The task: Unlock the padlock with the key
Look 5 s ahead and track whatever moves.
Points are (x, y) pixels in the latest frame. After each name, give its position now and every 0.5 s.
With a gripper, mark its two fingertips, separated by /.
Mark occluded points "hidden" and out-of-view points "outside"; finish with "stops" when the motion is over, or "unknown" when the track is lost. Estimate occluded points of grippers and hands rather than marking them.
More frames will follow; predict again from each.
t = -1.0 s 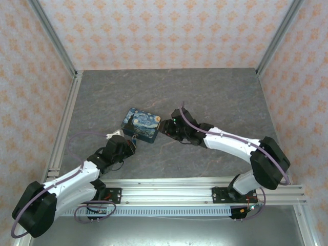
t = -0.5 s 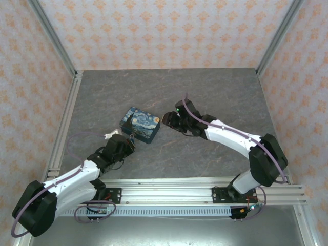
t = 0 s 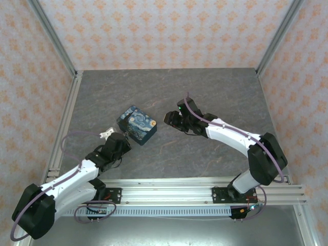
small blue padlock: (126, 136) (126, 136) (125, 137) (124, 137) (124, 135) (124, 133) (121, 131) stops
robot's left gripper: (126, 142)/(126, 142) (127, 141)/(127, 141) (126, 143)/(126, 143) (125, 142)/(125, 142) (124, 140)/(124, 140) (126, 138)/(126, 138) (122, 135)/(122, 135) stops
robot's right gripper: (166, 119)/(173, 123) (167, 122)/(174, 125) (168, 123)/(174, 127) (167, 122)/(173, 126) (159, 118)/(165, 122) (147, 120)/(152, 122) (148, 123)/(151, 124) (150, 125)/(156, 127) (154, 120)/(160, 123) (155, 118)/(162, 120) (156, 118)/(163, 121)

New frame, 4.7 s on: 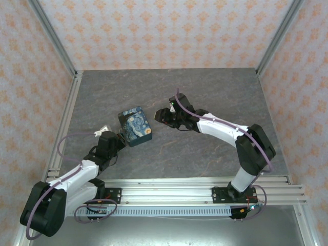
small blue padlock: (120, 133) (119, 132) (114, 132) (125, 128) (160, 125) (185, 125) (186, 130) stops
robot's left gripper: (121, 138)/(121, 138) (121, 137)/(121, 137) (113, 135)/(113, 135) (122, 132)/(122, 132) (163, 128)/(164, 128) (189, 127)/(189, 127) (181, 128)/(188, 128) (145, 102)/(162, 105) (99, 118)/(119, 118) (92, 123)/(110, 120) (97, 115)/(115, 113)
robot's right gripper: (156, 118)/(162, 120) (156, 118)/(163, 121) (158, 118)/(165, 121) (170, 123)/(177, 126) (182, 135)/(190, 137) (195, 140)/(203, 143) (200, 135)/(210, 137) (214, 118)/(234, 122) (237, 121)/(255, 129) (230, 115)/(248, 123) (228, 111)/(245, 118)

